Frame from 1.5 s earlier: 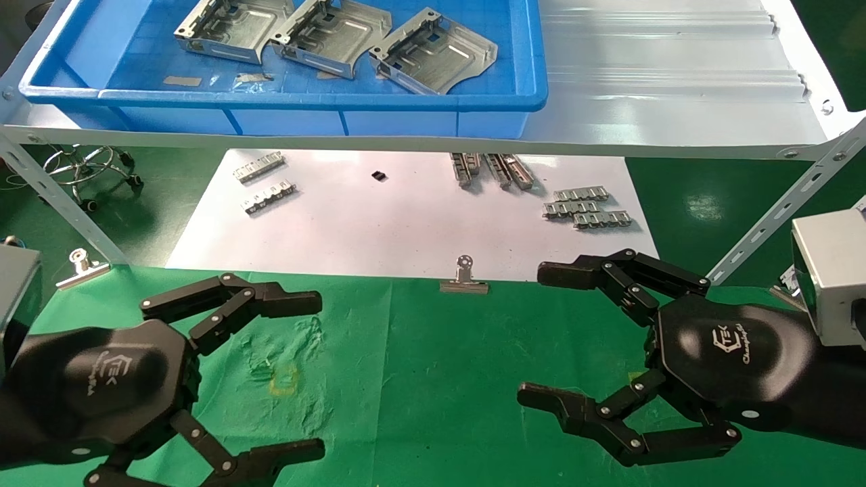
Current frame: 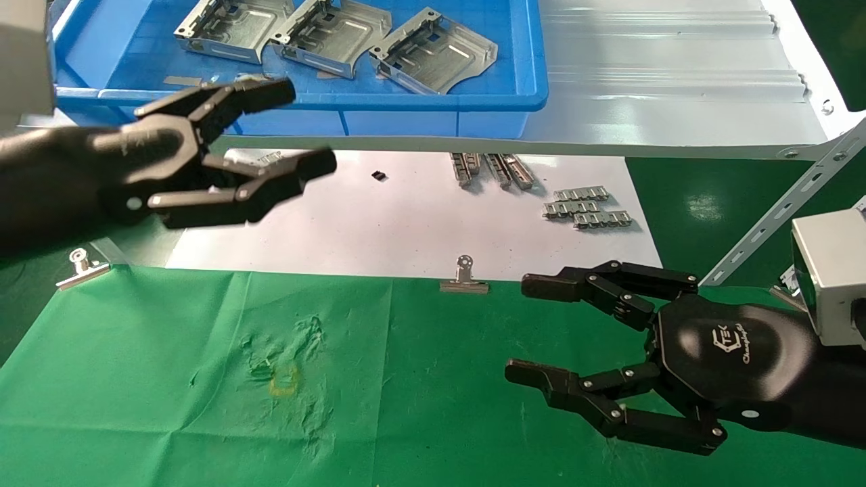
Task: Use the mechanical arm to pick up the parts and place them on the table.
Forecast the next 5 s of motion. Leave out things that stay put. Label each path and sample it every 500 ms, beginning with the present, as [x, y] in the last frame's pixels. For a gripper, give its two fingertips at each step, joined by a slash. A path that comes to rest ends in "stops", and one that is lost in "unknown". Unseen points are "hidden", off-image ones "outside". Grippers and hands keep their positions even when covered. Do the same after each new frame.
silver metal bracket: [332, 35] [332, 35] [332, 35] [325, 35] [319, 35] [322, 28] [344, 9] [332, 115] [298, 323] [276, 390] [276, 395]
robot's left gripper: [315, 168]/[283, 105] [318, 37]/[273, 2] [323, 32]/[277, 3] [311, 32]/[269, 7] [304, 29]/[282, 16] [298, 10]/[290, 6] outside [313, 91]/[310, 78] [288, 310]/[289, 299] [274, 362]/[275, 353] [277, 371]/[279, 362]
robot's right gripper: [476, 376]/[489, 290] [469, 349]/[476, 309] [469, 332]/[470, 323] stops

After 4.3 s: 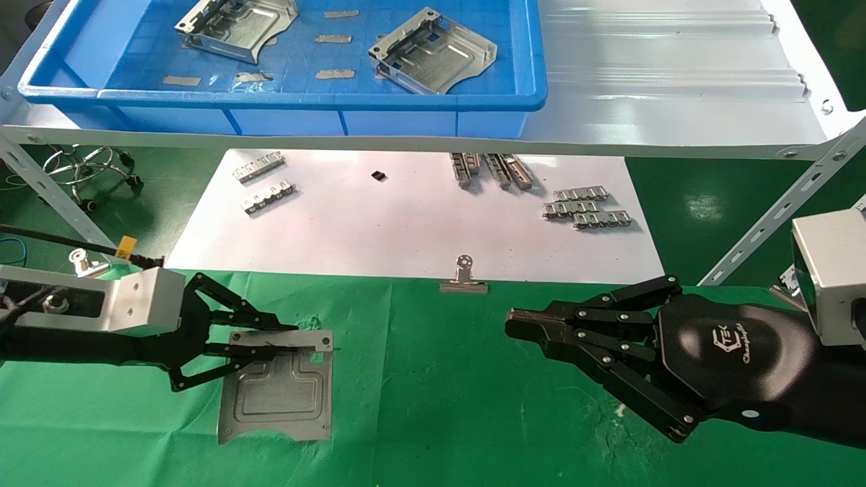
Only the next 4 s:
robot's left gripper: [275, 351]/[277, 341] [275, 370]/[277, 361] [280, 370]/[282, 361] [280, 369]/[283, 354] [287, 393]/[292, 349] [302, 399]/[304, 329] [308, 406]/[308, 320] [303, 425]/[303, 323] [289, 463]/[295, 338]
robot's right gripper: [469, 331]/[470, 325] [469, 331]/[470, 325] [469, 331]/[470, 325] [469, 331]/[470, 325] [469, 331]/[470, 325] [469, 339]/[472, 317] [472, 363]/[482, 298] [481, 387]/[496, 283] [485, 394]/[500, 279]

